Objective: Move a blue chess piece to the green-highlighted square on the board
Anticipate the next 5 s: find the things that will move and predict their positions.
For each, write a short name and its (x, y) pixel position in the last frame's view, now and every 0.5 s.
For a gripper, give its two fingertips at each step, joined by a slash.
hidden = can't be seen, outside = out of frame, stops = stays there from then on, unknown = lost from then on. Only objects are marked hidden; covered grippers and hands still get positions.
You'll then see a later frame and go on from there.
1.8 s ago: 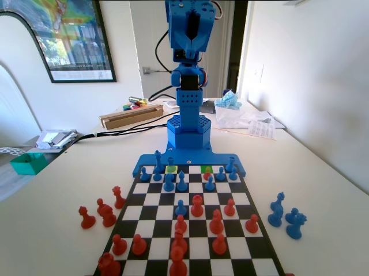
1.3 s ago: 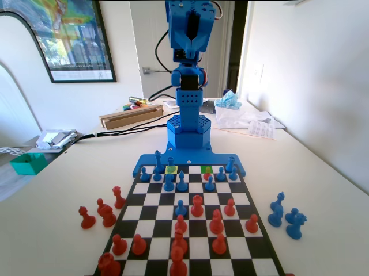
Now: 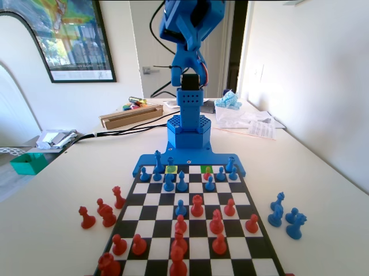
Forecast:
blue rook: (171, 166) (171, 166) (171, 166) (171, 166) (171, 166) (171, 166) (171, 166) (171, 166) (170, 165) (182, 162) (191, 162)
gripper: (191, 69)/(191, 69) (179, 116)/(179, 116) (168, 132)/(168, 132) (169, 158)/(173, 155) (172, 166)/(176, 162) (172, 171)/(176, 167) (173, 174)/(177, 170) (171, 175)/(175, 171) (168, 176)/(170, 175) (182, 173)/(183, 171) (199, 171)/(200, 170)

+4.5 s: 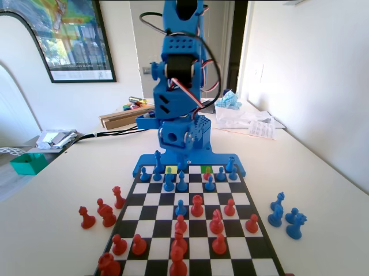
blue rook: (182, 162) (191, 162) (200, 163) (207, 163) stops
gripper: (182, 173)/(183, 171) (199, 171)/(200, 170) (205, 171)/(205, 170) (207, 174)/(208, 173) (206, 177)/(208, 173) (209, 174)/(212, 168) (212, 154)/(216, 149) (204, 121)/(209, 120) (183, 70)/(187, 71) (185, 69)/(185, 69) (187, 73)/(187, 73)

